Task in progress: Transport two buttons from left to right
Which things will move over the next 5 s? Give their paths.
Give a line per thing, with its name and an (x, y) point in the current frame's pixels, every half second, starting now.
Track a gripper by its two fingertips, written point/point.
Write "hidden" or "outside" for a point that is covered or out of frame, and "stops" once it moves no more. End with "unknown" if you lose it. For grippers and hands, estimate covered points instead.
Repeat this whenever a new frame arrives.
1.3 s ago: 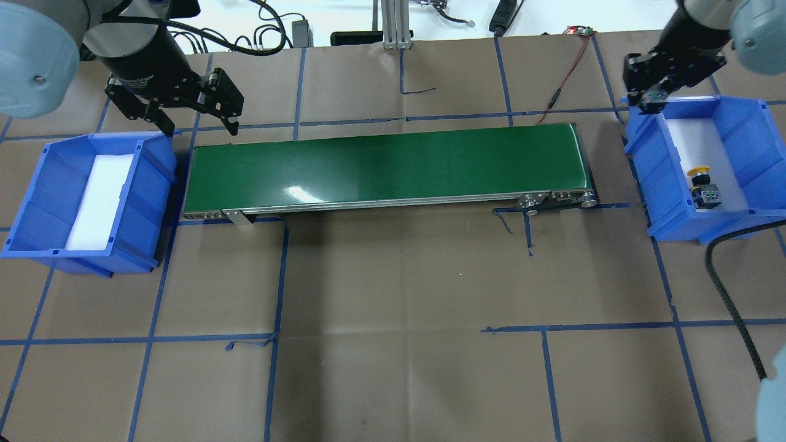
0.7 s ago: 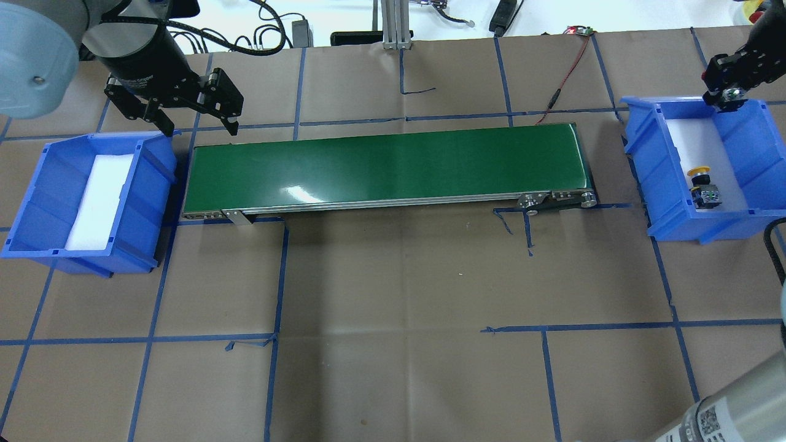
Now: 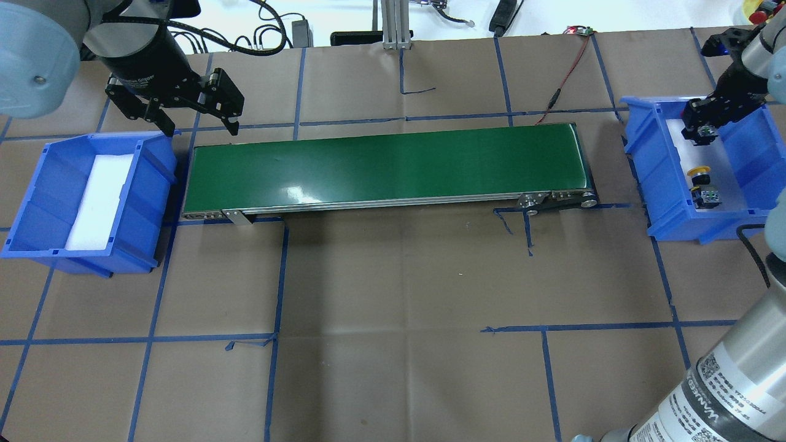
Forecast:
red-capped push button: (701, 129) (693, 135) (684, 136) stops
robot's right gripper: (688, 133)/(707, 131) (682, 141)/(699, 139) (670, 134)/(700, 131) (687, 107)/(731, 103) (693, 71)/(744, 64) (614, 52)/(674, 49) (552, 110)/(617, 114) (558, 139)/(625, 141) (545, 142)/(612, 144) (534, 147)/(600, 148) (535, 148)/(601, 148)

